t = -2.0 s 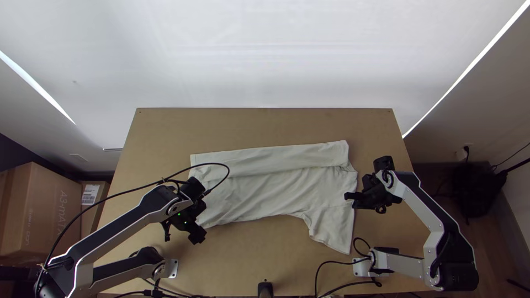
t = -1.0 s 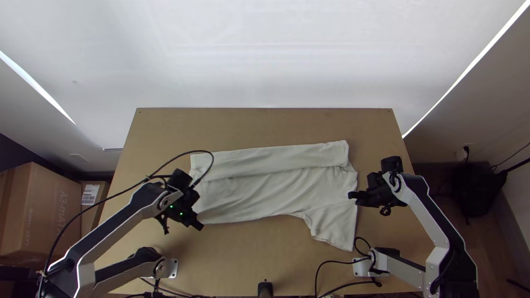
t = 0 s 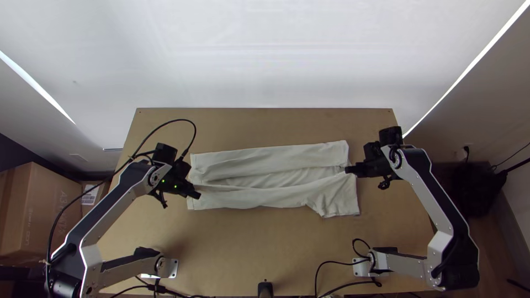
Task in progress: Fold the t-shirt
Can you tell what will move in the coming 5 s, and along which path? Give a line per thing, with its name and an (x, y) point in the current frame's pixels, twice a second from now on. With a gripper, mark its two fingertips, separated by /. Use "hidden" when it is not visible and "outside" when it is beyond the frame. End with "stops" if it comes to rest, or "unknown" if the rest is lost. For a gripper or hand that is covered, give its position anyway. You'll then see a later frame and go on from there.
pale gray t-shirt: (275, 178) (271, 170) (269, 167) (268, 166) (268, 166) (268, 166) (268, 166) (259, 167) (244, 167) (241, 167) (254, 165)
robot's left gripper: (185, 188)/(203, 198) (185, 168)/(204, 174) (184, 153)/(203, 159) (182, 152)/(200, 157) (178, 157)/(196, 160) (179, 172)/(195, 174) (185, 174)/(201, 176) (202, 174)/(217, 177) (175, 172)/(191, 170) (167, 149)/(184, 150) (218, 140)/(236, 144)
robot's right gripper: (351, 171)/(354, 171) (347, 150)/(347, 150) (344, 140)/(344, 140) (335, 136)/(355, 138) (353, 121)/(371, 128) (349, 118)/(362, 129) (356, 107)/(368, 120) (361, 104)/(373, 116) (362, 103)/(374, 116) (355, 106)/(368, 118) (353, 111)/(366, 123)

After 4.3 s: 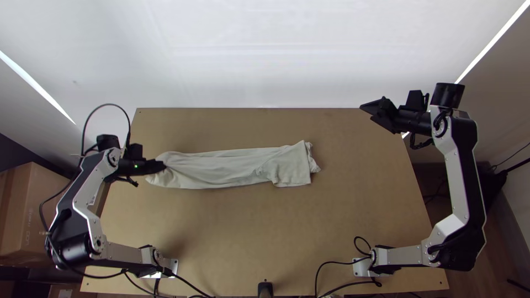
pale gray t-shirt: (235, 167) (249, 166) (262, 164) (276, 162) (279, 164) (280, 164) (280, 164) (280, 163) (313, 148) (351, 138) (367, 137)
robot's left gripper: (159, 169)/(175, 166) (198, 140)/(216, 142) (241, 136)/(259, 142) (275, 144)/(293, 152) (294, 152)/(311, 162) (291, 130)/(309, 138) (245, 87)/(266, 91) (230, 83)/(253, 86) (216, 74)/(239, 77) (185, 64)/(210, 63) (172, 64)/(197, 62)
robot's right gripper: (357, 104)/(369, 116) (354, 109)/(366, 120) (355, 112)/(369, 124) (353, 121)/(367, 133) (351, 129)/(366, 140) (327, 143)/(343, 149) (306, 159)/(322, 162) (290, 162)/(305, 164) (323, 141)/(337, 149) (368, 133)/(380, 146) (393, 133)/(408, 146)

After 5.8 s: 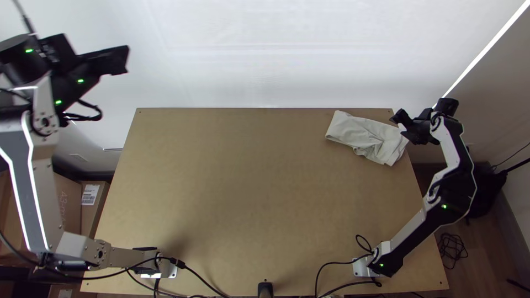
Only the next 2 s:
robot's left gripper: (108, 53)/(137, 48) (55, 71)/(88, 62) (71, 124)/(105, 120) (88, 172)/(123, 167) (122, 181)/(148, 177)
robot's right gripper: (388, 117)/(401, 131) (397, 121)/(413, 132) (430, 109)/(465, 118) (414, 160)/(444, 168) (368, 174)/(392, 177)

